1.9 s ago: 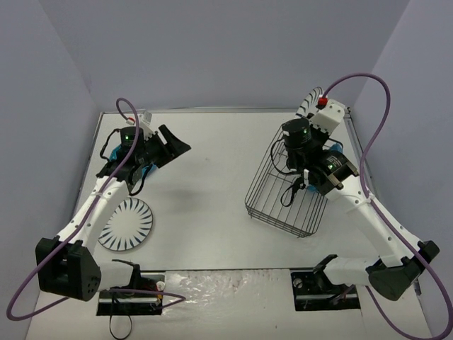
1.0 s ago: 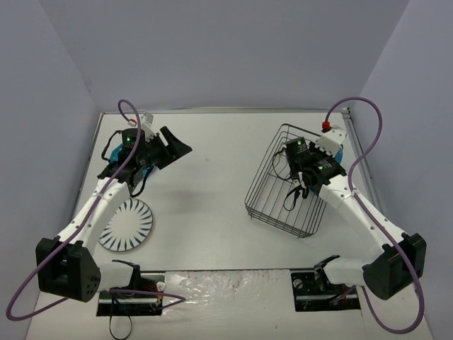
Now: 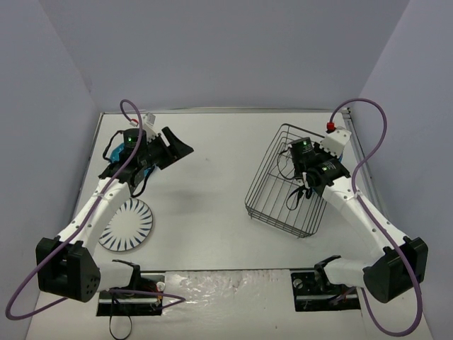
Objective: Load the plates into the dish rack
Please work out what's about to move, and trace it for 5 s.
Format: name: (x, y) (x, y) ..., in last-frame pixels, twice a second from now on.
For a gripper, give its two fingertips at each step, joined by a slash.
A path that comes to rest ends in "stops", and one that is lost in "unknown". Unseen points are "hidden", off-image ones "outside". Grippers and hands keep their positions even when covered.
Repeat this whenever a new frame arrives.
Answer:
robot's left gripper: (180, 156)/(192, 149) (180, 156)/(192, 149) (181, 156)/(193, 150) (182, 157)/(194, 150) (183, 157)/(194, 150) (183, 158)/(195, 151) (179, 159)/(192, 152) (134, 158)/(145, 143) (114, 170)/(123, 154) (115, 177)/(123, 161) (115, 179)/(124, 164)
robot's right gripper: (327, 162)/(331, 164) (329, 163)/(333, 166) (324, 166)/(328, 168) (319, 170)/(323, 172) (317, 166)/(327, 172) (318, 158)/(331, 166) (324, 141)/(338, 150) (250, 132)/(266, 136) (233, 144)/(247, 146) (227, 146)/(240, 148) (227, 146)/(240, 148)

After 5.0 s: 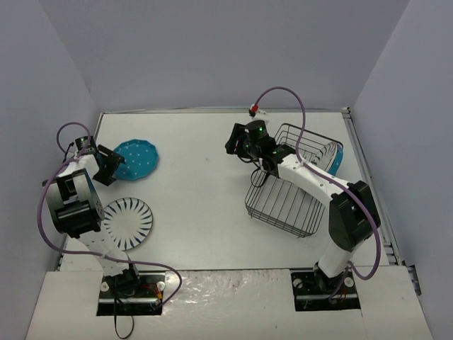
teal polka-dot plate: (134, 159) (134, 159) (136, 158) (146, 153) (152, 149) (162, 147) (169, 146) (173, 143) (175, 143) (181, 138) (193, 130)
robot's left gripper: (115, 179)/(124, 164) (118, 177)/(121, 171) (120, 174)/(122, 172) (133, 170)/(133, 168) (140, 163)/(141, 161) (148, 164)/(148, 162) (156, 162)/(156, 160) (159, 158)/(160, 155) (162, 160)/(163, 158) (166, 165)/(168, 162) (177, 153)/(179, 151)
robot's right gripper: (227, 146)/(240, 148) (227, 147)/(241, 150) (226, 149)/(240, 152) (211, 148)/(224, 150) (193, 157)/(203, 162) (182, 149)/(189, 156) (181, 152)/(188, 161) (180, 151)/(186, 160) (182, 147)/(184, 151) (189, 144)/(193, 146) (203, 133)/(208, 135)

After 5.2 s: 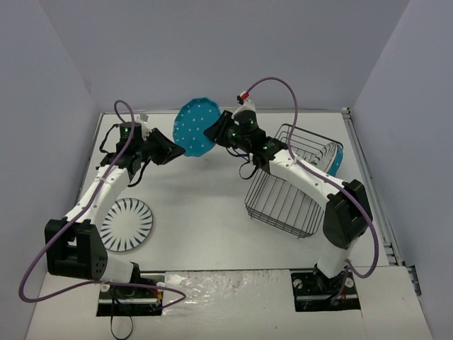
teal polka-dot plate: (197, 127) (210, 128) (238, 133) (285, 140) (305, 144) (309, 150) hidden hidden (312, 163) stops
robot's left gripper: (180, 152)/(182, 149) (190, 151)/(192, 149) (192, 148)/(197, 143) (190, 146)/(196, 141) (189, 146)/(195, 141) (189, 149)/(195, 144) stops
robot's right gripper: (206, 131)/(211, 133) (217, 132)/(222, 134) (242, 135)/(248, 137) (287, 142)/(294, 144) (306, 143)/(313, 147) (317, 145)/(323, 149) (319, 156)/(325, 159) (317, 159)/(323, 163) (314, 159)/(321, 162) (313, 160)/(318, 163) (310, 158)/(323, 164)

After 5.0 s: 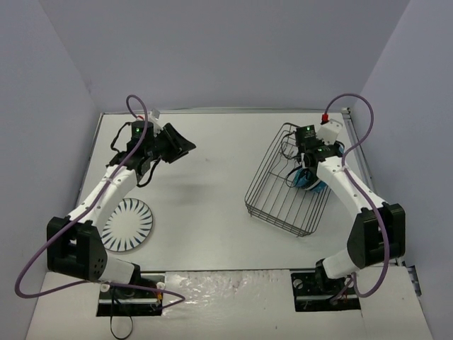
white plate with dark stripes: (124, 224) (124, 224) (124, 224) (124, 224) (124, 224) (124, 224) (123, 225) (126, 226) (149, 213) (170, 192) (177, 188)
robot's left gripper: (187, 150)/(193, 145) (178, 150)/(185, 144) (122, 185)/(131, 169) (105, 197)/(117, 179) (85, 190)/(103, 171) (84, 190)/(103, 172) (84, 189)/(104, 171) (86, 188)/(106, 171) (97, 189)/(116, 172) (124, 189)/(138, 174) (150, 205)/(160, 188)
robot's right gripper: (311, 156)/(324, 163) (296, 135)/(313, 143) (205, 168)/(221, 168) (164, 199)/(176, 197) (145, 215)/(156, 212) (144, 217)/(153, 215) (144, 216)/(150, 214) (147, 214)/(149, 214) (171, 200)/(174, 200) (196, 178)/(198, 178) (199, 178)/(202, 178)

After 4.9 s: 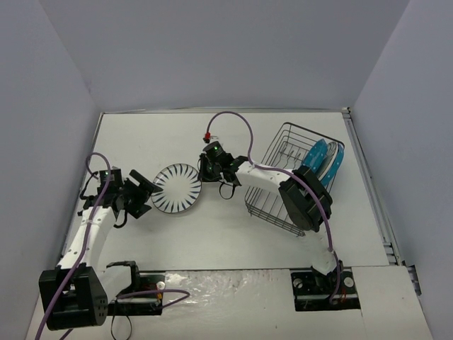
white plate with dark stripes: (176, 188) (178, 188) (178, 188) (180, 186) (181, 184) (183, 185) (185, 182) (186, 181) (184, 176) (183, 174) (182, 172)
robot's left gripper: (149, 206)/(160, 189) (150, 212)/(160, 195) (157, 212)/(164, 199) (162, 205)/(163, 202) (162, 203)/(163, 202) (166, 203)/(167, 201) (169, 201)/(169, 199) (169, 198)/(169, 196) (171, 194)/(170, 192) (172, 193)/(171, 191) (172, 190)/(172, 188)
robot's right gripper: (199, 178)/(201, 178) (202, 177)/(204, 177) (202, 177)/(204, 177) (203, 176)/(205, 176) (203, 176)/(206, 176) (201, 174)/(208, 175) (202, 172)/(209, 173) (203, 172)/(211, 172) (206, 174)/(213, 175) (204, 175)/(211, 176) (195, 176)/(202, 178)

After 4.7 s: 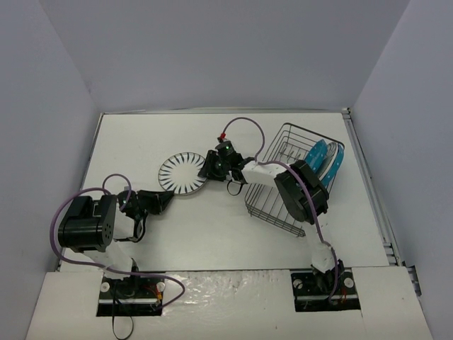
white plate with dark stripes: (183, 174) (181, 170) (177, 165) (178, 166) (197, 150) (233, 130) (284, 123) (300, 135) (299, 144) hidden hidden
robot's left gripper: (172, 192)/(172, 190) (171, 188)/(171, 186) (173, 188)/(173, 186) (176, 191)/(177, 188) (168, 180)/(174, 171) (153, 175)/(163, 166) (156, 182)/(166, 172) stops
robot's right gripper: (199, 176)/(207, 178) (192, 173)/(198, 177) (191, 167)/(192, 169) (192, 167)/(194, 169) (203, 152)/(207, 153) (244, 129)/(248, 130) (298, 126)/(303, 128) (316, 136)/(320, 139) (311, 142)/(315, 144) (310, 146)/(314, 148) (305, 148)/(309, 150)

